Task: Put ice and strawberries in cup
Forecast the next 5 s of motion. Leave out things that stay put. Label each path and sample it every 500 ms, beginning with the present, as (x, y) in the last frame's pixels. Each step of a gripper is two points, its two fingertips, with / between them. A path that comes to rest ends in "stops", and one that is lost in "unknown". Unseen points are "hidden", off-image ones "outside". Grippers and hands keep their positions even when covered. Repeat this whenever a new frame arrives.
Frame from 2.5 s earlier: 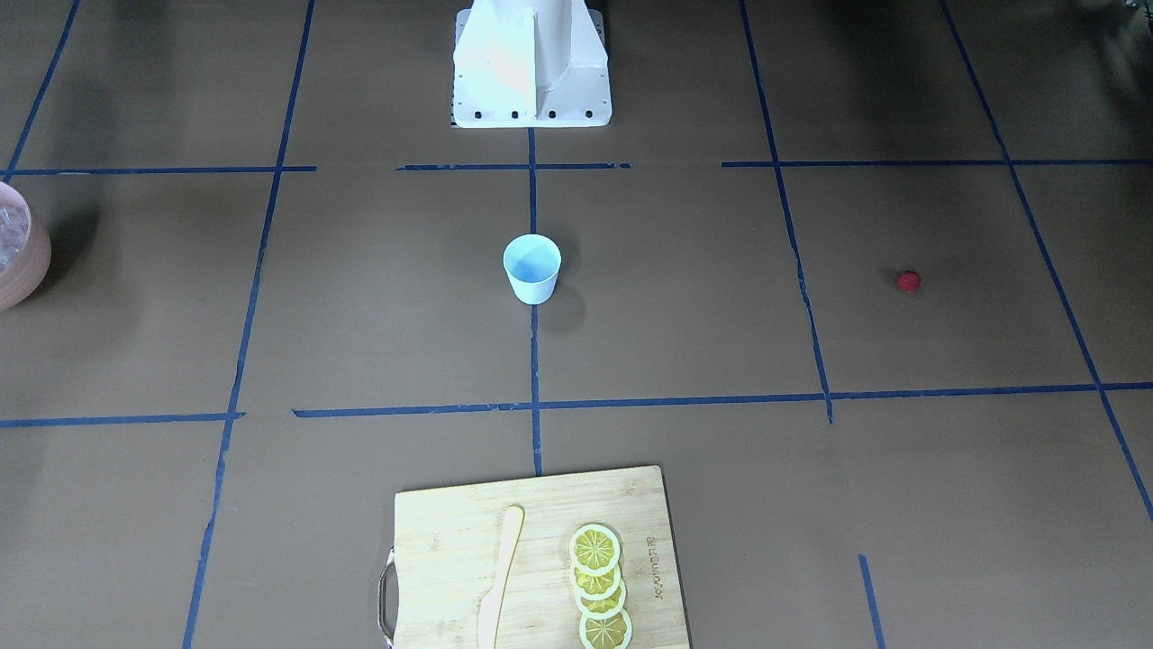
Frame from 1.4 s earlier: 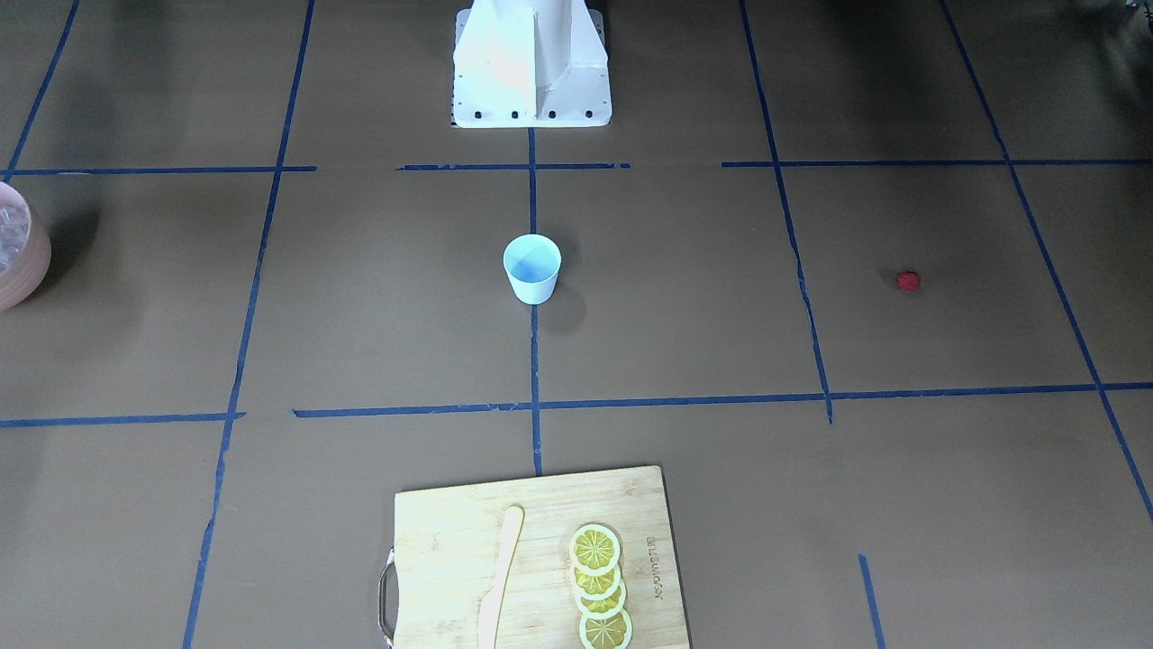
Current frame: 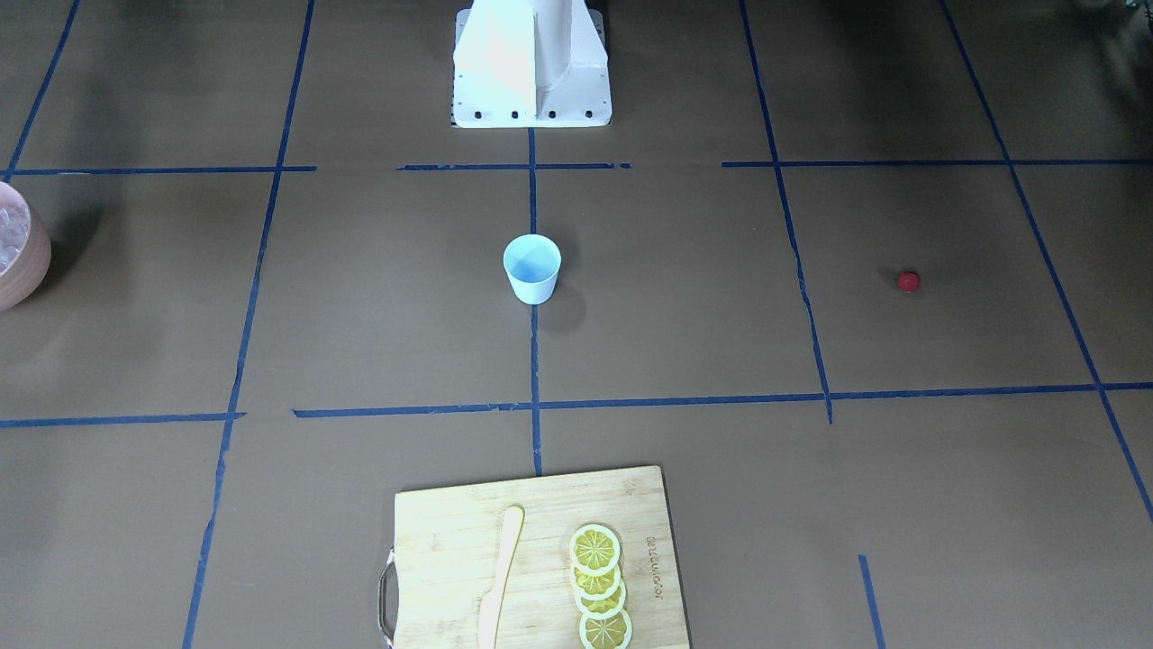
clear ice cube: hidden hidden (211, 274) (323, 262) (462, 246) (524, 244) (535, 252) (534, 277) stops
robot's right gripper: outside outside (164, 273)/(143, 280) (402, 230)/(383, 235) (513, 232)/(495, 236) (545, 249)/(528, 253) (548, 249)/(531, 252) (563, 241)/(513, 251) (574, 234)/(506, 244) (473, 229)/(399, 240) (246, 211)/(164, 227)

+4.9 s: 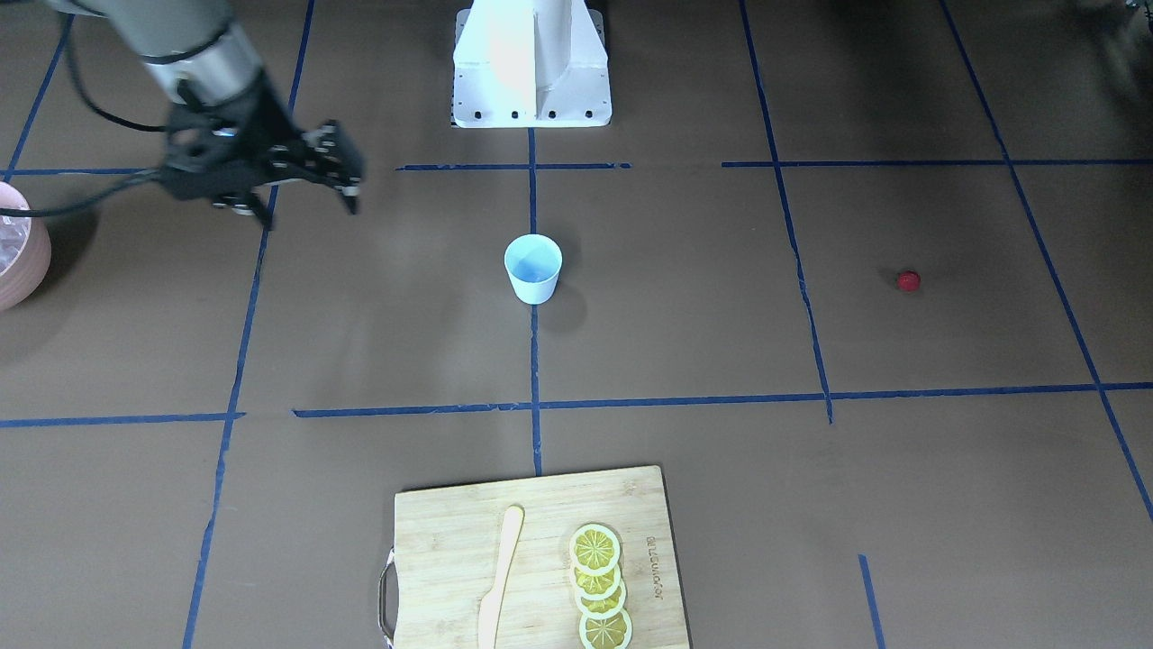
robot's right gripper: (273, 211)/(192, 226) (36, 189)/outside outside outside outside outside outside outside outside stops

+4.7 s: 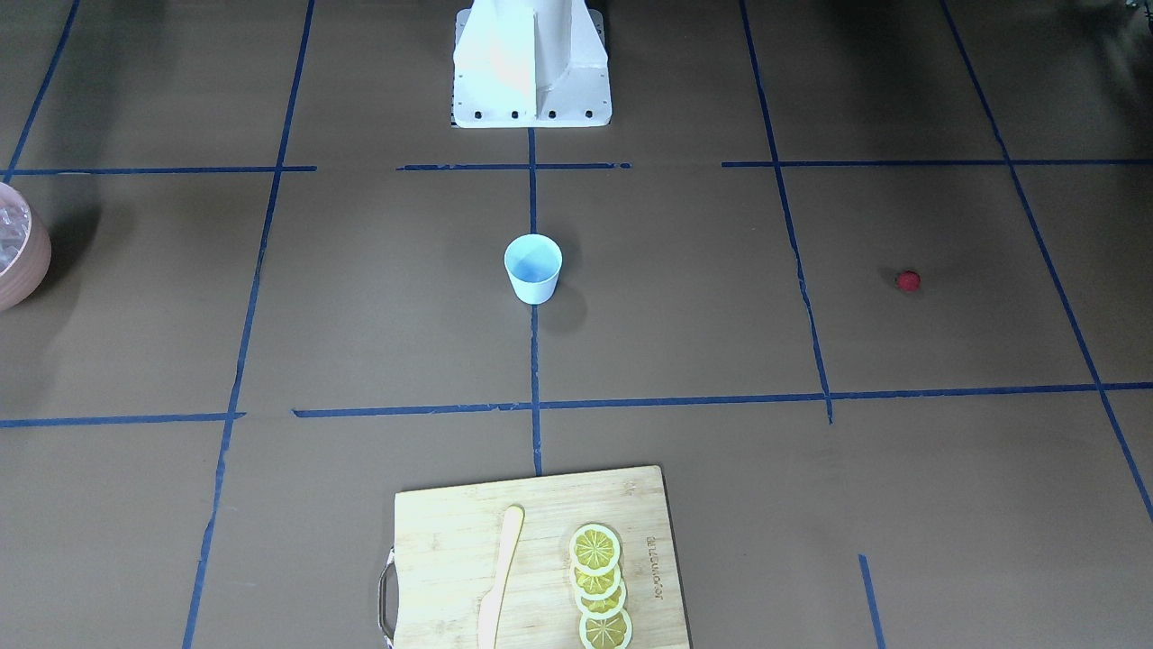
robot's right gripper: outside outside outside outside outside outside (118, 220)/(98, 226) (369, 225)/(351, 228) (529, 237)/(512, 238) (552, 249)/(536, 249) (551, 246)/(535, 247)

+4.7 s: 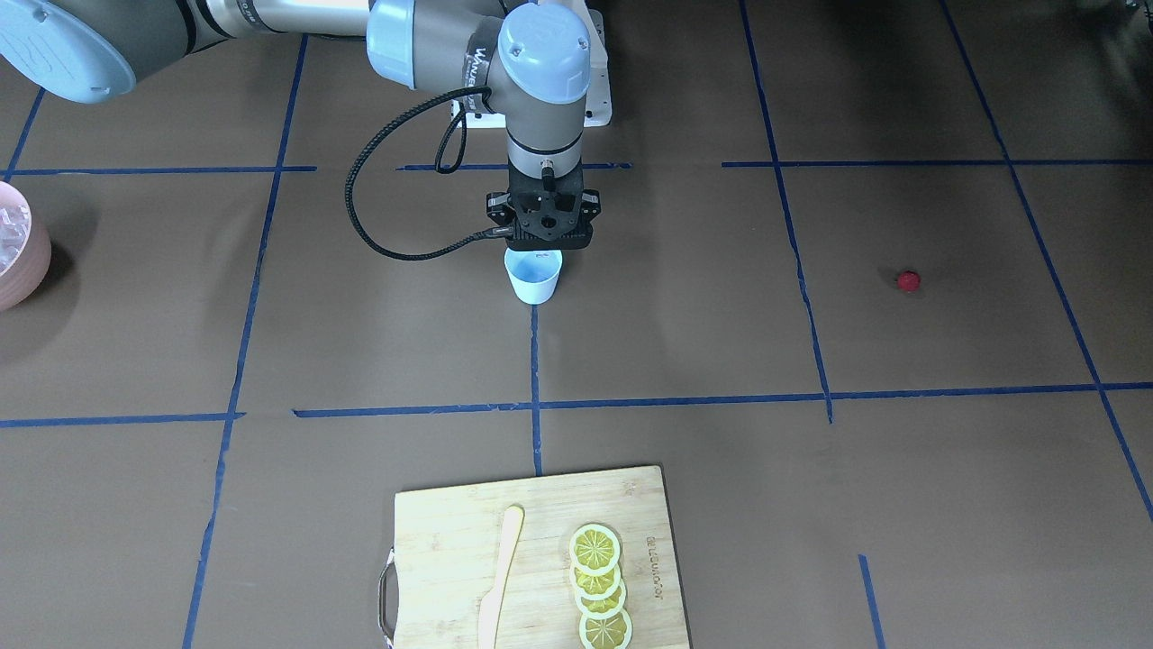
robot's right gripper: (553, 248)/(537, 248) (550, 247)/(534, 247) (554, 246)/(519, 246) (570, 239)/(504, 240) (559, 235)/(489, 235) (391, 213)/(312, 217) (199, 198)/(112, 202) (54, 207)/outside (0, 229)/outside outside outside

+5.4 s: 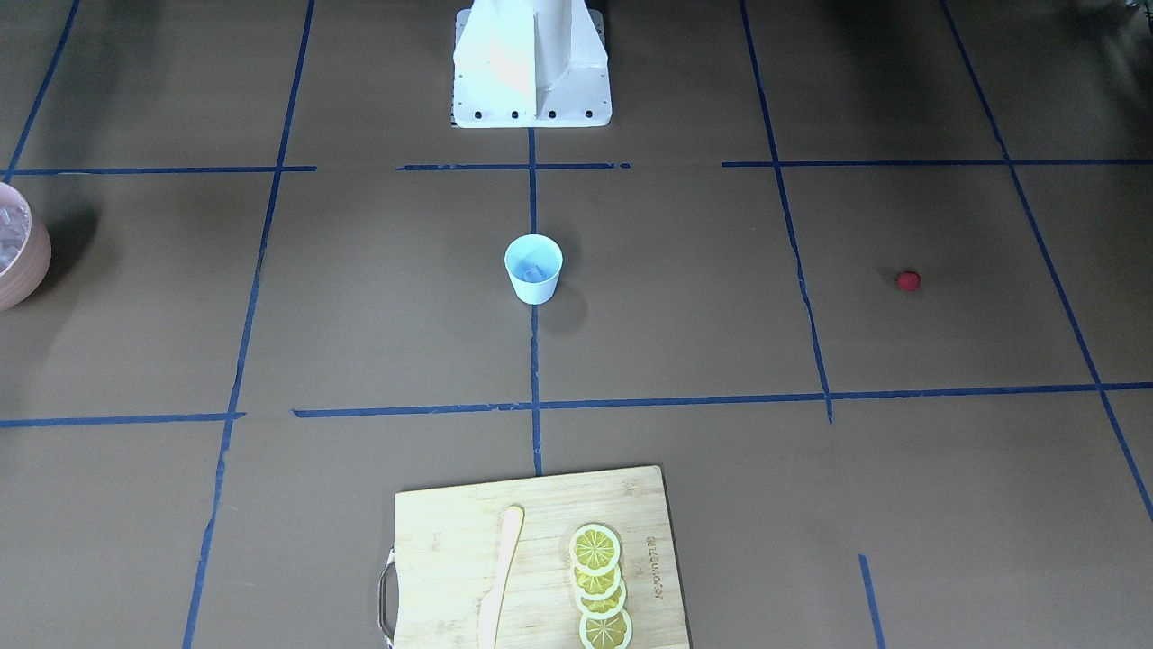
robot's left gripper: outside outside outside outside outside outside outside outside outside outside outside/(1117, 174)
robot's right gripper: outside outside outside outside outside outside outside outside outside outside (66, 253)/(43, 255)

